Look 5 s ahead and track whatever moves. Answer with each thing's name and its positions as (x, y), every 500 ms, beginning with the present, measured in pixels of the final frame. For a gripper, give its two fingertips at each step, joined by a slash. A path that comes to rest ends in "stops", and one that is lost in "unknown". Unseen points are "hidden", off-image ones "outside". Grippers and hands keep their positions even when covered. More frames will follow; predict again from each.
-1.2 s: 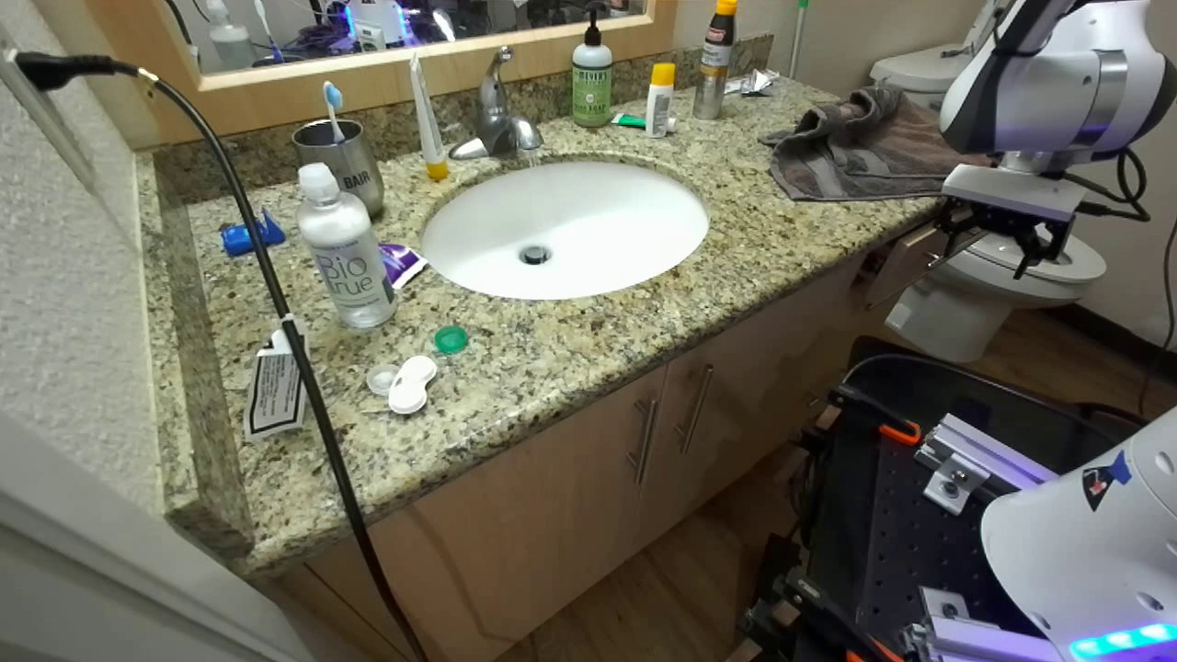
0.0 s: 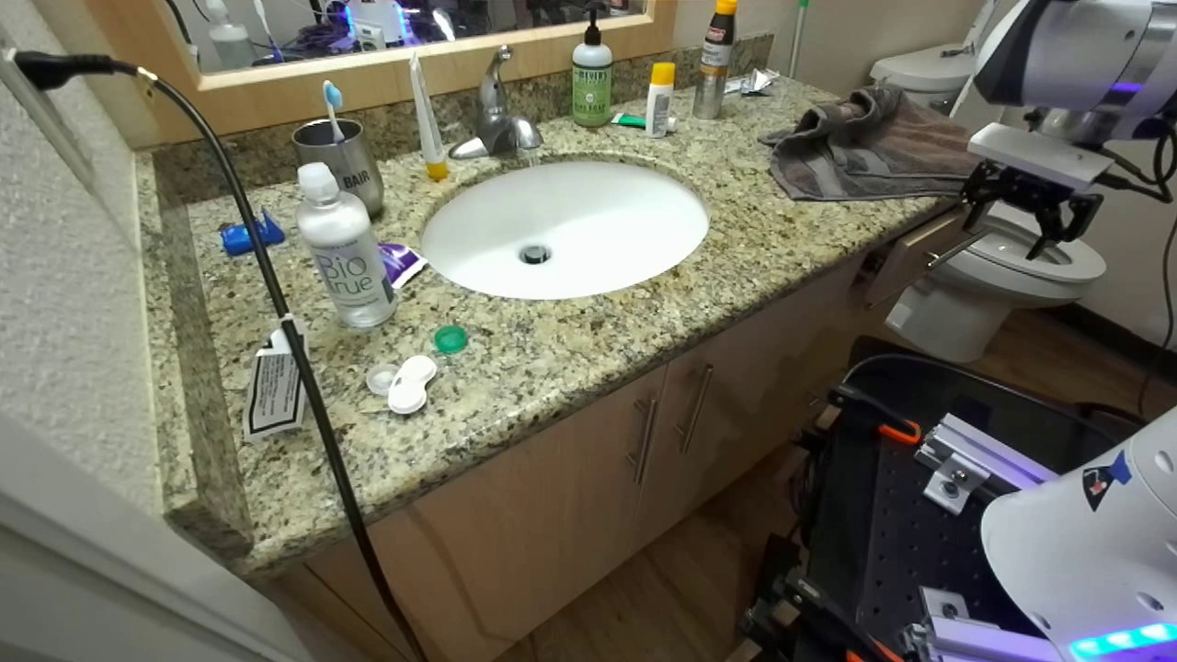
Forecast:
gripper: (1031, 256)/(971, 229) (1029, 245)/(971, 218) (1006, 254)/(948, 229) (1038, 270)/(977, 246) (1006, 273)/(953, 245) (1002, 278)/(949, 248) (1011, 271)/(956, 243) (1010, 272)/(955, 244) (1006, 276)/(951, 249) stops

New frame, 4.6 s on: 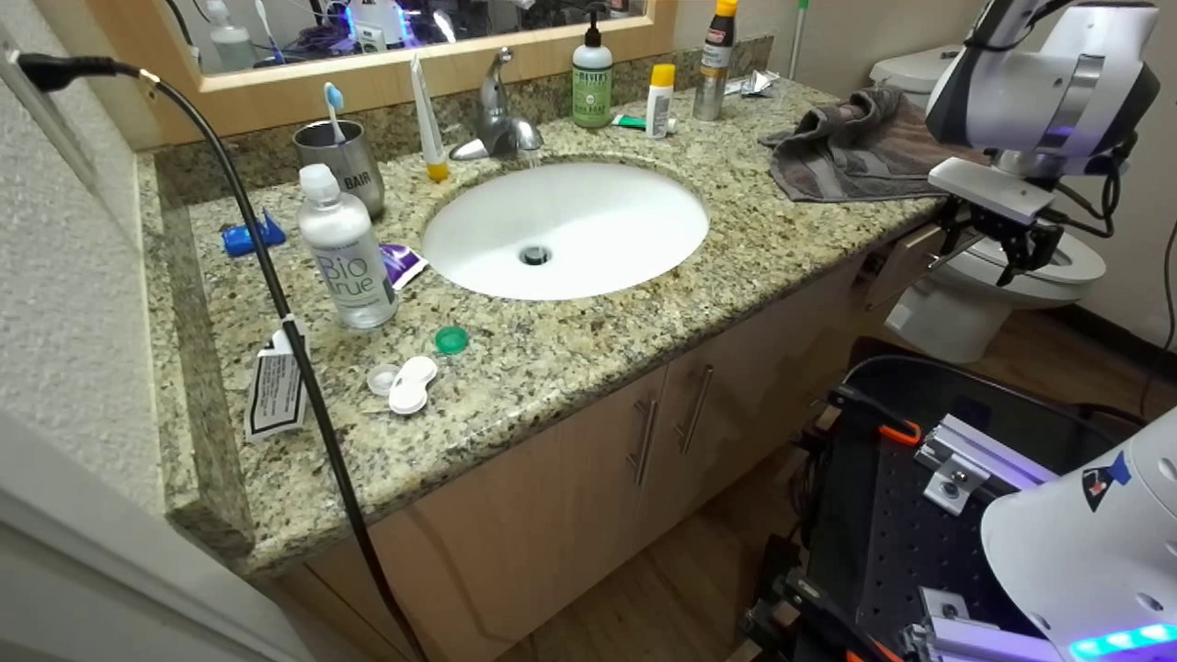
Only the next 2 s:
wooden drawer with metal handle: (918, 254) (918, 254) (931, 258) (944, 262) (950, 264)
gripper: (1002, 282)/(948, 255) (1002, 282)/(948, 255) (1047, 284)/(979, 264) (1074, 286)/(1002, 271) (1141, 327)/(1056, 318)

